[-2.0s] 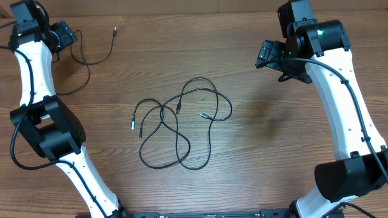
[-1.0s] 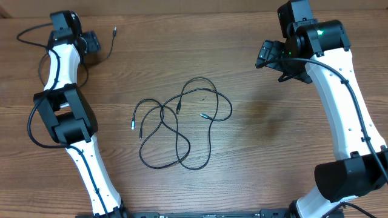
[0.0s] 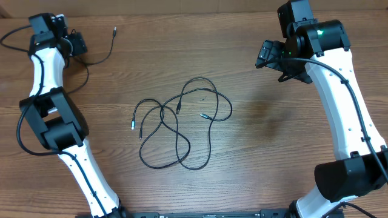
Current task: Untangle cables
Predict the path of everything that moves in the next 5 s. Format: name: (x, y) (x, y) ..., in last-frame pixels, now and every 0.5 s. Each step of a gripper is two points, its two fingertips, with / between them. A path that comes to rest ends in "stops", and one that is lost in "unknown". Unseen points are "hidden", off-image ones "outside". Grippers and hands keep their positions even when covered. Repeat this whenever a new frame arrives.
short thin black cable: (76, 62) (76, 62) (78, 51) (69, 40) (70, 38) (73, 40) (73, 40) (73, 39) (72, 36) (72, 33) (75, 39)
robot's left gripper: (69, 47)/(85, 42) (80, 54)/(93, 50) (71, 18)/(71, 18) outside (28, 23)/(35, 5) (51, 47)/(61, 36) (70, 72)/(82, 60) (75, 67)/(80, 60) (80, 42)/(80, 42) (62, 33)/(64, 25) (75, 54)/(94, 39)

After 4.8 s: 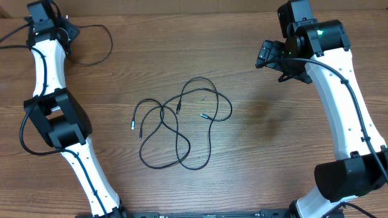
black cable with black plugs: (183, 122) (183, 122) (183, 122) (183, 122) (187, 117) (192, 88) (184, 66) (174, 61) (169, 63) (165, 64) (161, 62)
black cable with silver plugs: (178, 124) (178, 124) (178, 124) (178, 124) (179, 123) (177, 116) (174, 108) stops
robot's left gripper: (61, 42)/(71, 31) (127, 56)/(143, 43) (191, 68)/(214, 74) (194, 72)/(209, 84) (199, 77)/(199, 77) (204, 39)/(204, 39) outside outside outside outside outside
robot's right gripper: (264, 62)/(296, 73) (264, 62)/(296, 73) (264, 62)/(296, 73) (264, 62)/(296, 73) (264, 63)/(296, 73) (264, 62)/(296, 73) (250, 48)/(280, 61) (197, 58)/(215, 55) (167, 66)/(183, 58) (168, 58)/(180, 53) (158, 64)/(163, 62)

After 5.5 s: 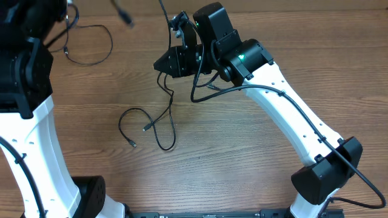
black cable with black plugs: (156, 61) (166, 76) (161, 74) (164, 80) (163, 79) (163, 79) (162, 63) (156, 44) (93, 69) (68, 78) (57, 80)
robot's left gripper: outside (95, 20)/(111, 15) (156, 42)/(173, 47) (165, 40)/(173, 43) (164, 38)/(172, 41) (167, 42)/(167, 42) (161, 19)/(161, 19) outside (29, 21)/(29, 21) outside outside
robot's right gripper: (157, 66)/(157, 66) (161, 46)/(161, 46) (163, 27)/(163, 27) (163, 31)/(163, 31) (164, 33)/(164, 33) (163, 33)/(163, 33) (170, 11)/(181, 39) (250, 34)/(264, 63) (268, 45)/(285, 72) (268, 49)/(286, 74) (267, 50)/(287, 75)

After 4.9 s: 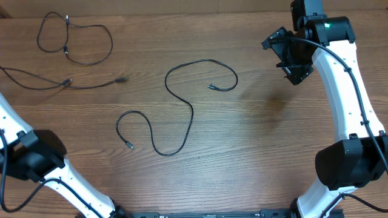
black cable with black plugs: (58, 81) (59, 80) (63, 80) (63, 78) (61, 78) (57, 78) (52, 78) stops
robot's left gripper: outside outside (12, 85)/(27, 70) (33, 96)/(47, 84) (38, 94)/(50, 83) (39, 94)/(40, 94) (41, 95)/(41, 95) (54, 92)/(58, 84) (45, 104)/(51, 95) (50, 100)/(50, 100) (46, 86)/(56, 60)

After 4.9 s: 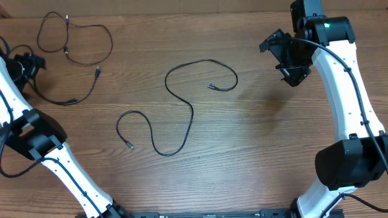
black cable with silver plugs: (176, 107) (176, 107) (176, 107) (176, 107) (176, 107) (176, 110) (177, 82) (154, 70) (149, 68) (153, 93) (128, 104)
robot's left gripper: (34, 96)/(46, 71) (120, 67)/(137, 52) (163, 72)/(190, 67) (184, 101)/(211, 101) (183, 110)/(196, 108) (185, 115)/(185, 115) (170, 26)/(171, 26) (131, 42)/(131, 42) (155, 11)/(155, 11) (138, 52)/(139, 52) (91, 64)/(91, 64)
robot's right gripper: (263, 53)/(283, 77) (273, 51)/(294, 75) (307, 53)/(326, 79) stops

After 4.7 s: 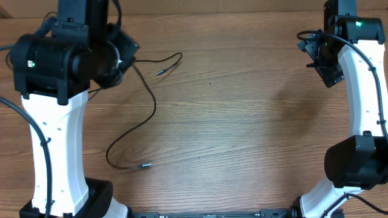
black cable with silver plugs: (138, 104) (121, 104) (86, 111) (68, 118) (64, 122) stops
robot's left gripper: (125, 57)/(125, 57) (66, 81)/(67, 81) (4, 108)/(4, 108) outside/(0, 106) (17, 116)/(31, 101) (52, 101)/(65, 84) (59, 100)/(67, 83) (58, 96)/(66, 81) (57, 99)/(63, 83) (55, 95)/(57, 80) (56, 91)/(57, 85)

